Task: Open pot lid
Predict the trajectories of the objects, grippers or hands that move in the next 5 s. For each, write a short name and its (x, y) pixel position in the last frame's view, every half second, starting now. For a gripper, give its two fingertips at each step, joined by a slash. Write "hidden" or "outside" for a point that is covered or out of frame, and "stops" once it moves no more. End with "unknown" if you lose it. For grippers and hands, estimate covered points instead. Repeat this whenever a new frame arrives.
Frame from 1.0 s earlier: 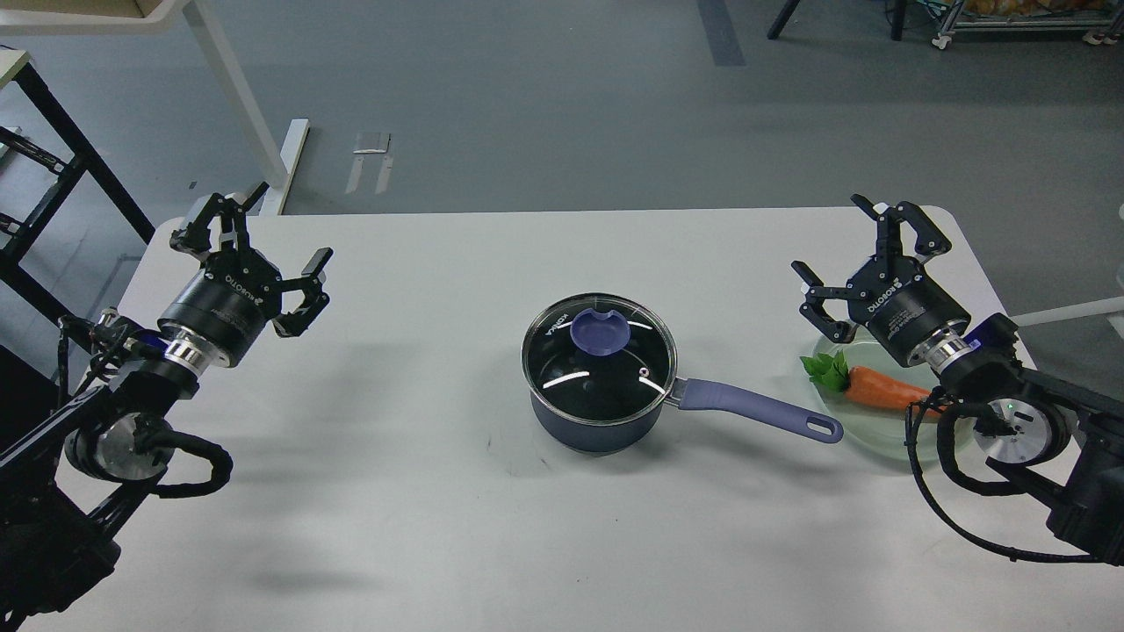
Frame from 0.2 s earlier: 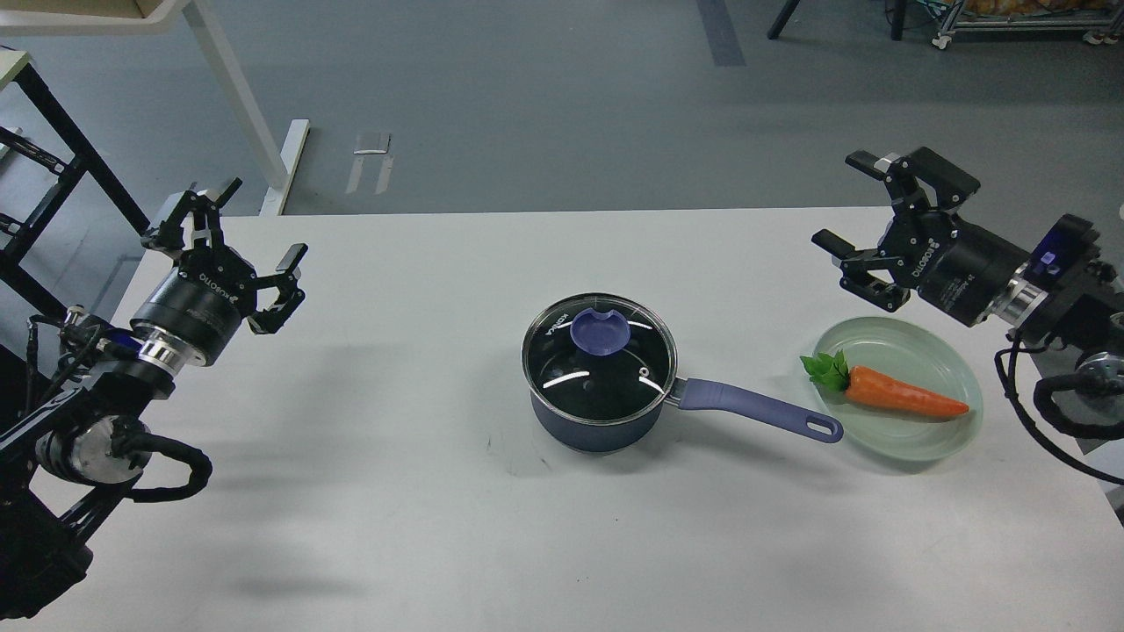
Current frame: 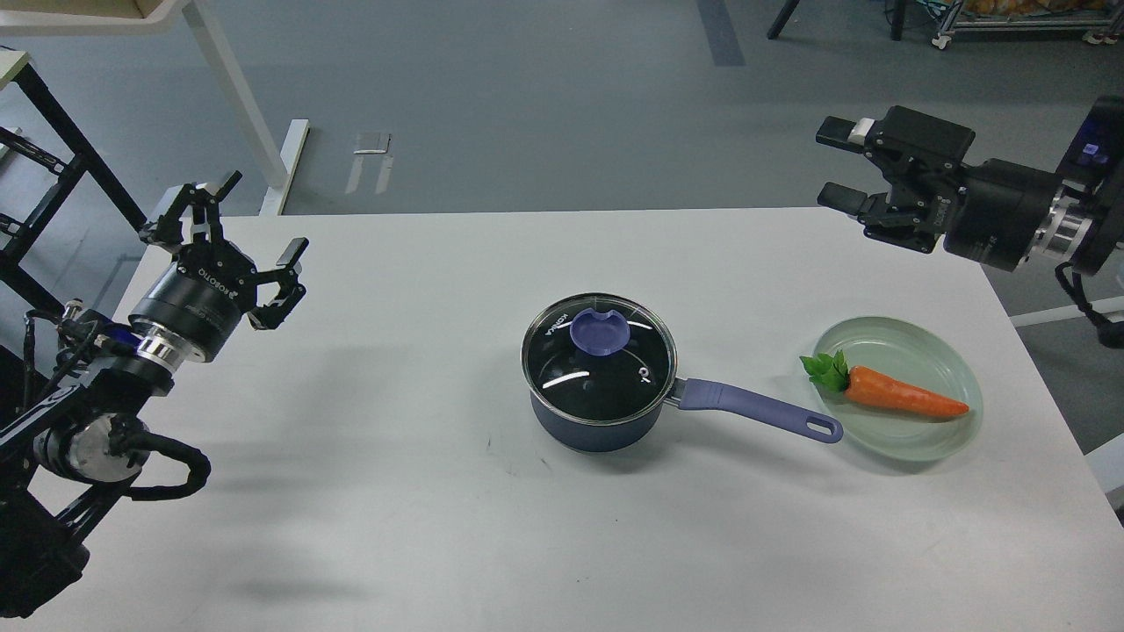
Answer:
robot's left gripper: (229, 176)/(292, 236) (248, 164)/(309, 227) (260, 162)/(322, 225) (269, 160)/(329, 223) (295, 165)/(341, 230) (436, 172)/(431, 219) (599, 301)/(561, 247) (640, 330)/(607, 267) (640, 353)/(608, 289) (633, 366)/(602, 304) (636, 349)/(621, 319)
robot's right gripper: (821, 132)/(819, 193) (740, 376)/(776, 329) (757, 446)/(779, 381) (736, 437)/(751, 397) (741, 432)/(750, 408) stops

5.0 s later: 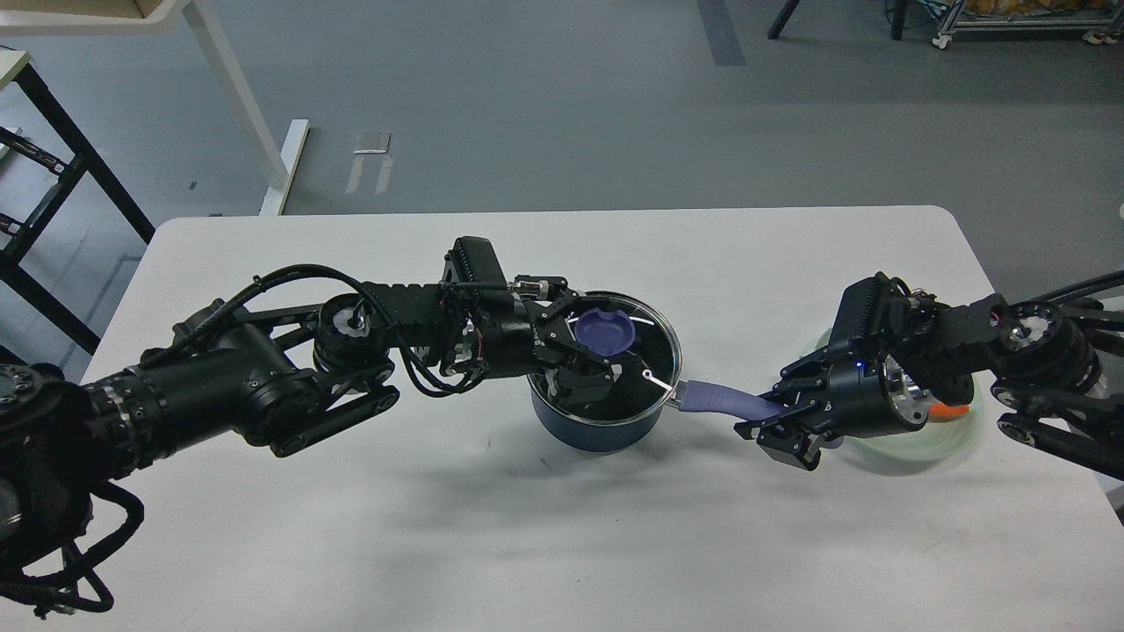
glass pot lid with purple knob: (604, 358) (602, 338) (481, 283) (340, 382) (284, 426) (277, 438) stops
robot's left gripper: (636, 350)/(620, 319) (635, 328)/(619, 297) (500, 261)/(481, 231) (349, 365)/(327, 339) (300, 413)/(272, 385) (296, 431)/(251, 390) (272, 229)/(231, 246) (203, 131)/(229, 200) (172, 130)/(222, 200) (207, 158)/(262, 220) (212, 166)/(268, 226)
robot's right gripper: (740, 434)/(749, 412) (741, 437)/(749, 415) (742, 438)/(751, 415) (745, 437)/(753, 414) (745, 436)/(754, 413) (745, 436)/(753, 413) (745, 436)/(754, 412) (754, 434)/(781, 376) (768, 204)/(805, 202) (816, 81)/(798, 149) (801, 151)/(755, 219)

